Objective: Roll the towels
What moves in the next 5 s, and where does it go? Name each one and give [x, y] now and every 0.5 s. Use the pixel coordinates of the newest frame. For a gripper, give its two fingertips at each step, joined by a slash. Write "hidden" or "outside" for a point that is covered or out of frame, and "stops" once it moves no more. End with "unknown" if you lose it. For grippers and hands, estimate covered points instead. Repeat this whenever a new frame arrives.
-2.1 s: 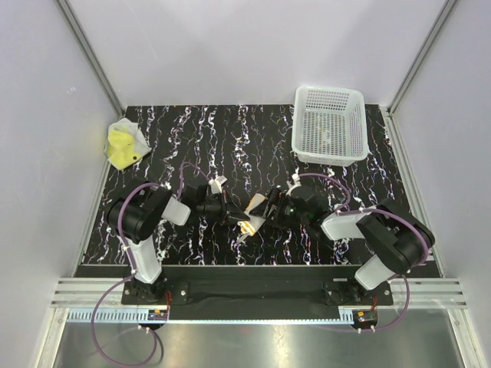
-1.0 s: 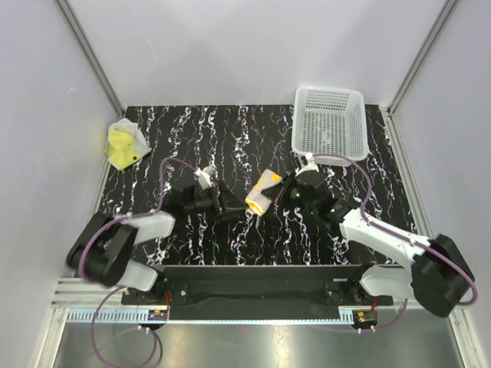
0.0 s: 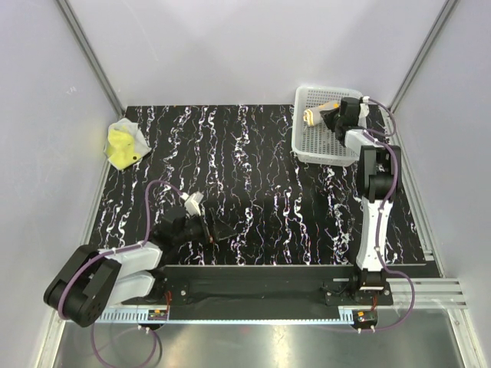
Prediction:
yellow and grey towel: [127, 143] [127, 143] [127, 143] [127, 143] [127, 143] [127, 143] [127, 143] [127, 143] [138, 142] [165, 140] [219, 144]
robot's left gripper: [223, 234]/[236, 231] [223, 233]/[236, 231] [223, 233]/[236, 231] [222, 233]/[235, 231] [219, 230]/[234, 227] [167, 173]/[186, 158] [130, 183]/[142, 163] [117, 184]/[125, 165] [117, 169]/[121, 154] [131, 157]/[131, 157] [193, 123]/[194, 122]
robot's right gripper: [323, 114]/[323, 115] [331, 104]/[332, 105] [326, 114]/[332, 128] [325, 112]/[334, 131] [336, 92]/[347, 113] [325, 122]/[341, 136] [298, 170]/[312, 180] [291, 181]/[307, 190] [292, 189]/[309, 198] [293, 191]/[310, 200] [305, 197]/[324, 205]

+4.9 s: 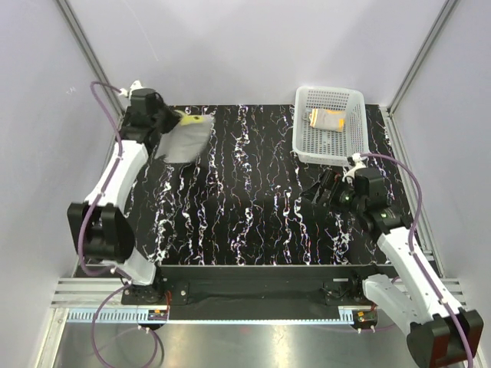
yellow and grey towel: [184, 138] [253, 167] [266, 178] [266, 178] [267, 178] [262, 168] [242, 150] [236, 166] [239, 196] stops
robot's left gripper: [179, 116]/[180, 116] [218, 198]/[232, 193] [223, 169]/[238, 163] [232, 158]/[244, 153] [241, 159]/[242, 159] [232, 138]/[232, 138] [247, 88]/[247, 88] [244, 227]/[265, 241] [200, 171]/[225, 168] [193, 136]/[214, 128] [196, 149]/[213, 145]
robot's right gripper: [302, 195]/[321, 203] [308, 203]/[326, 212] [302, 202]/[319, 214] [299, 200]/[316, 212] [299, 199]/[316, 211] [301, 198]/[318, 210] [308, 193]/[326, 205] [314, 202]/[333, 216] [285, 214]/[303, 225] [264, 223]/[285, 229] [263, 222]/[284, 227]

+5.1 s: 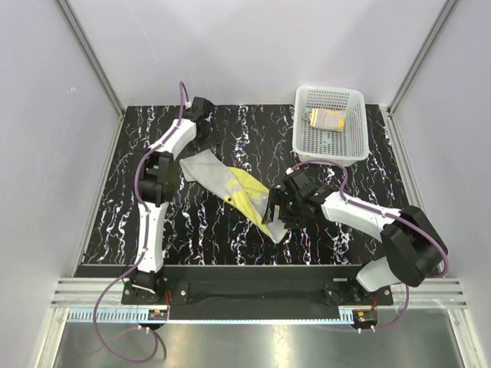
yellow and grey towel: [239, 195] [239, 195] [237, 194] [236, 194] [234, 195] [235, 185] [237, 159] [236, 181] [231, 217] stops
robot's left gripper: [198, 151]/[216, 146] [201, 154]/[216, 152] [205, 152]/[207, 152] [206, 151]/[208, 151] [203, 155]/[204, 155] [187, 135]/[188, 134] [182, 118]/[182, 118] [164, 165]/[167, 164] [156, 223]/[181, 214] [164, 231]/[187, 216] [153, 242]/[165, 218]
robot's right gripper: [263, 222]/[284, 227] [263, 222]/[284, 226] [263, 222]/[284, 226] [259, 230]/[274, 232] [269, 231]/[269, 231] [278, 216]/[278, 216] [296, 149]/[296, 149] [296, 186]/[296, 186] [274, 241]/[296, 243] [282, 224]/[306, 231] [300, 215]/[322, 228]

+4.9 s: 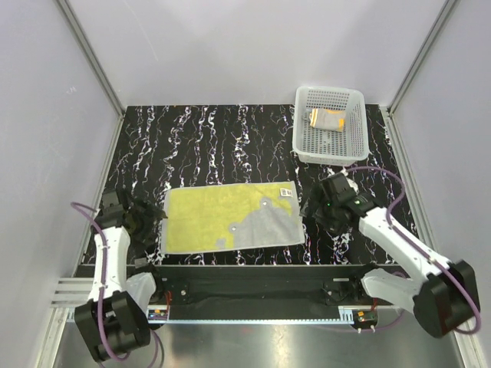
robot's left gripper: [153, 241]/[166, 217] [150, 210]/[161, 190] [160, 196]/[170, 181] [164, 191]/[173, 179] [164, 190]/[173, 179] [165, 188]/[173, 178] [167, 186]/[172, 178] [166, 190]/[176, 178] [174, 192]/[179, 188] [177, 195]/[177, 195] [168, 198]/[172, 194]
robot's right gripper: [302, 214]/[324, 228] [295, 189]/[314, 202] [293, 175]/[308, 186] [286, 173]/[297, 180] [286, 175]/[294, 181] [288, 183]/[296, 187] [289, 184]/[293, 186] [289, 184]/[292, 186] [291, 185]/[291, 185] [292, 187]/[292, 187] [296, 190]/[296, 190]

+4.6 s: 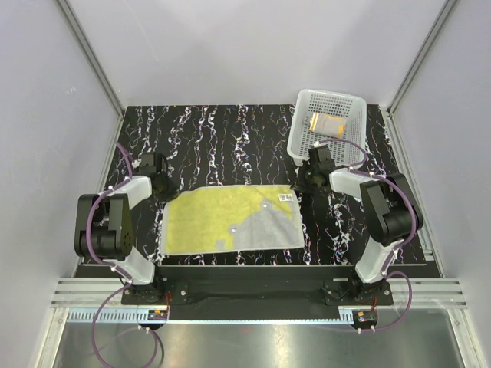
yellow and grey towel: [232, 219] [233, 221] [233, 222] [234, 222] [234, 222] [236, 221] [236, 230] [236, 236] stops
robot's left gripper: [177, 196]/[177, 196] [163, 200]/[175, 191] [166, 199]/[179, 189] [176, 193]/[179, 190] [178, 193]/[178, 193] [170, 190]/[170, 190] [162, 208]/[162, 208] [159, 220]/[159, 220] [149, 231]/[161, 211] [160, 210]/[173, 197] [176, 212]/[187, 204]
robot's right gripper: [292, 188]/[292, 188] [297, 190]/[297, 190] [299, 193]/[299, 193] [300, 194]/[300, 194] [300, 194]/[300, 194] [305, 188]/[305, 188] [308, 210]/[308, 210] [306, 226]/[306, 226] [309, 234]/[318, 241] [303, 219]/[306, 221] [287, 235]/[288, 236]

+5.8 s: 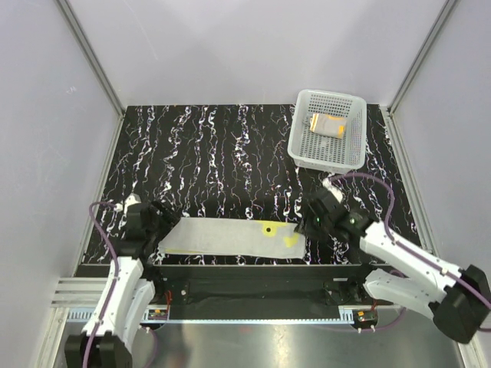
yellow and grey towel: [233, 238] [232, 236] [228, 230] [223, 216] [221, 209] [221, 209] [220, 209] [228, 213] [233, 216] [229, 213] [226, 212]
robot's left gripper: [165, 230]/[179, 215] [163, 231]/[177, 215] [165, 217]/[179, 204] [170, 181]/[183, 170] [166, 171]/[182, 156] [158, 168]/[176, 153] [189, 200]/[209, 192] [202, 203]/[222, 197] [241, 217]/[259, 220] [251, 221]/[267, 224] [244, 215]/[258, 219]
robot's right gripper: [295, 230]/[305, 234] [293, 231]/[314, 236] [291, 232]/[294, 233] [280, 231]/[289, 235] [273, 229]/[289, 236] [272, 237]/[288, 244] [270, 236]/[280, 241] [278, 241]/[280, 242] [288, 238]/[289, 239] [276, 229]/[278, 230] [260, 227]/[270, 229]

